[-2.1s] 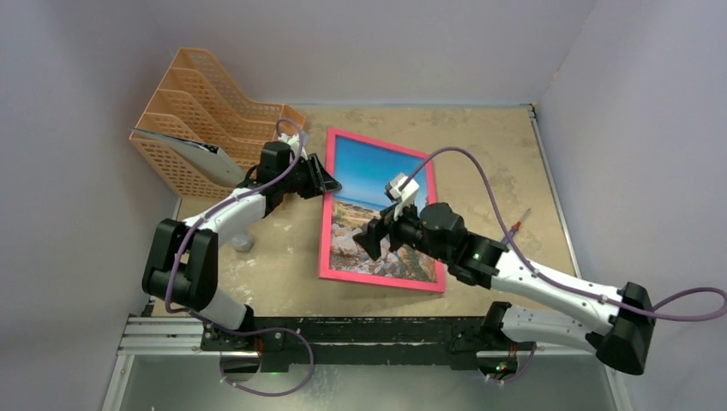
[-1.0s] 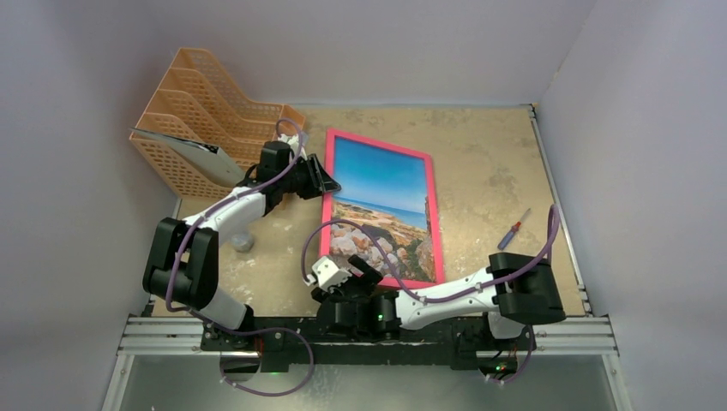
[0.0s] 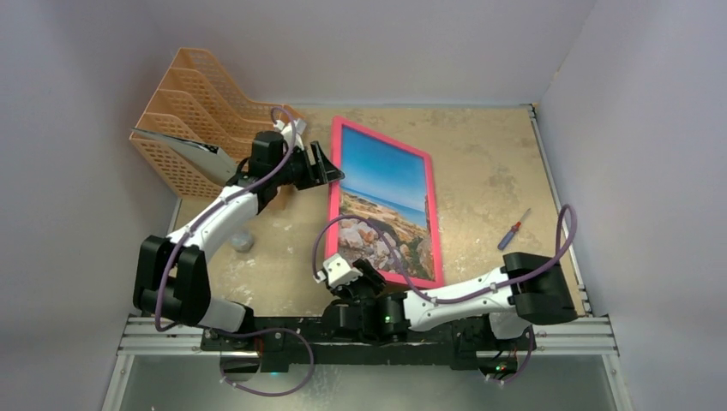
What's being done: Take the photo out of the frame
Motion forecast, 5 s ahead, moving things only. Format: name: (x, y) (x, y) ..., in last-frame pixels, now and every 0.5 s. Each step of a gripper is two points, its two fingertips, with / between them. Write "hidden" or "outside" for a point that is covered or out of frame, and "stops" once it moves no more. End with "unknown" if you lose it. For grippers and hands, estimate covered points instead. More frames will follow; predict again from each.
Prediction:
robot's left gripper: (327, 179)/(343, 174) (301, 146)/(326, 143) (284, 153)/(312, 147) (306, 192)/(330, 186) (313, 219)/(335, 213) (314, 225)/(337, 221) stops
robot's right gripper: (351, 267)/(365, 258) (357, 259)/(372, 250) (367, 242)/(378, 236) (379, 253)/(387, 251) (384, 260)/(390, 260) (380, 259)/(384, 262) (380, 262)/(384, 266) (381, 267)/(385, 272) (382, 270)/(386, 278) (383, 271)/(391, 284) (384, 271)/(398, 289)

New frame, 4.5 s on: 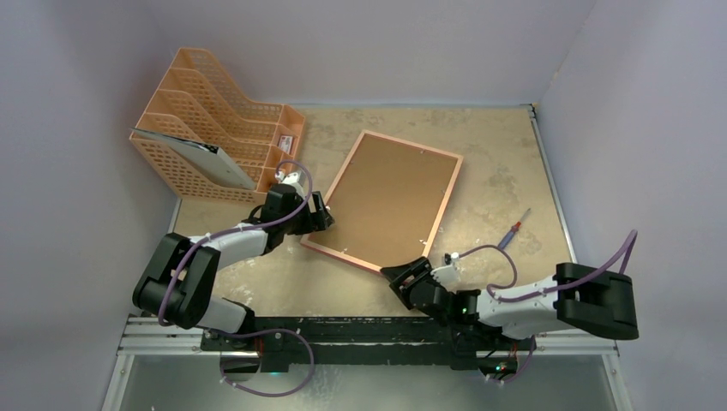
pink picture frame: (385, 203) (385, 204) (386, 205) (386, 205) (386, 205) (386, 205) (391, 208) (397, 211) stops
robot's left gripper: (310, 223)/(333, 220) (309, 224)/(332, 220) (306, 224)/(330, 220) (304, 222)/(329, 217) (303, 220)/(329, 216) (304, 222)/(330, 219) (316, 222)/(339, 220) (329, 234)/(350, 235) (333, 256)/(354, 258) (325, 249)/(351, 251) (332, 218)/(357, 219)
robot's right gripper: (382, 270)/(391, 284) (385, 271)/(399, 289) (392, 270)/(417, 288) (412, 212)/(439, 227) (409, 183)/(438, 191) (431, 183)/(457, 194) (431, 196)/(454, 207) (429, 190)/(453, 198) stops

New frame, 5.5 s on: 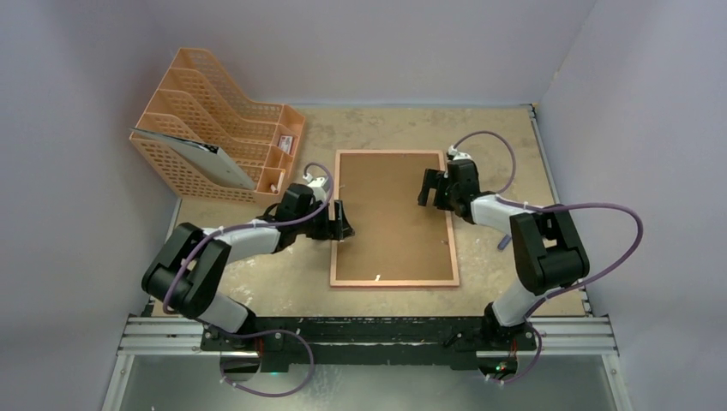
blue and red screwdriver: (513, 230) (513, 230) (513, 230) (513, 230) (520, 235) (530, 242) (542, 254) hidden hidden hidden hidden
robot's left gripper: (334, 231)/(354, 232) (327, 236)/(349, 237) (315, 232)/(342, 232) (315, 232)/(342, 233) (317, 231)/(343, 232) (317, 231)/(343, 232) (317, 231)/(344, 233) (319, 234)/(345, 235) stops
robot's right gripper: (418, 199)/(445, 203) (419, 214)/(447, 219) (470, 188)/(496, 206) (492, 196)/(514, 219) (495, 203)/(516, 223) (497, 210)/(516, 230) (532, 200)/(549, 227) (536, 221)/(547, 251) (546, 240)/(548, 271) (558, 246)/(557, 277) (553, 248)/(557, 277)

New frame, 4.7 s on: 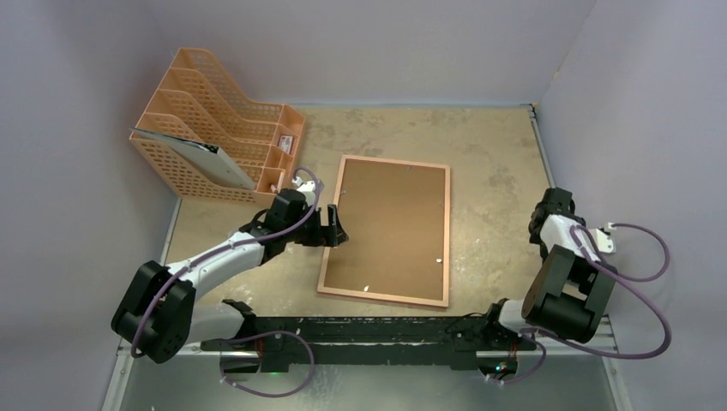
blue and red screwdriver: hidden hidden hidden (547, 252) (546, 246) (533, 233) (516, 220) (500, 207) (492, 204) (486, 199) (456, 184)
robot's right gripper: (559, 246)/(561, 277) (552, 246)/(556, 275) (548, 248)/(551, 274) (546, 250)/(550, 268) (546, 250)/(549, 263) (544, 248)/(545, 253) (502, 217)/(506, 221) (491, 210)/(496, 213) (482, 208)/(490, 212) (480, 209)/(486, 211) (461, 174)/(466, 175)

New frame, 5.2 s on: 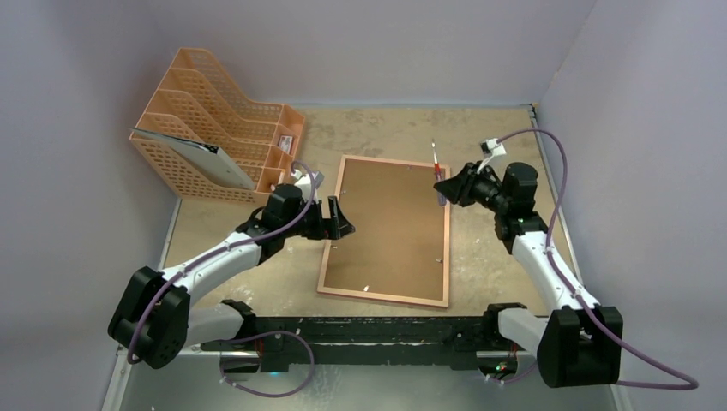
blue and red screwdriver: (437, 175) (402, 179) (376, 196) (372, 207) (369, 218) (366, 227) (366, 227) (365, 227) (363, 228) (356, 221) (348, 219)
robot's left gripper: (330, 227)/(353, 228) (327, 201)/(351, 202) (320, 185)/(343, 181) (329, 198)/(347, 194) (338, 206)/(349, 205) (342, 207)/(349, 207) (343, 209)/(348, 209) (346, 210)/(347, 210) (344, 212)/(345, 212) (338, 207)/(339, 207) (327, 206)/(329, 206)
robot's right gripper: (436, 183)/(439, 183) (403, 191)/(408, 189) (384, 211)/(388, 206) (375, 221)/(378, 216) (369, 231)/(371, 225) (368, 234)/(371, 228) (369, 233)/(371, 227) (369, 233)/(372, 228) (368, 236)/(373, 228) (364, 222)/(380, 205) (363, 208)/(374, 207)

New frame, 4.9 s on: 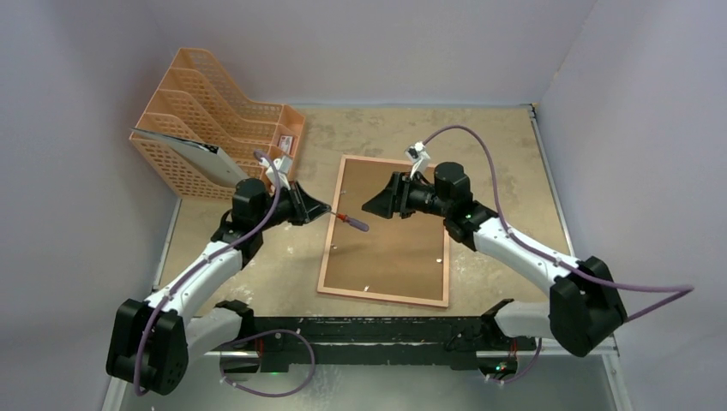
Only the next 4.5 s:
blue and red screwdriver: (348, 219) (350, 219) (361, 222) (367, 217) stops
robot's right gripper: (364, 205)/(376, 203) (379, 205)/(384, 213) (385, 206)/(388, 217) (392, 210)/(388, 217) (389, 214)/(386, 226) (397, 196)/(397, 194) (389, 203)/(392, 200) (374, 210)/(375, 208) stops

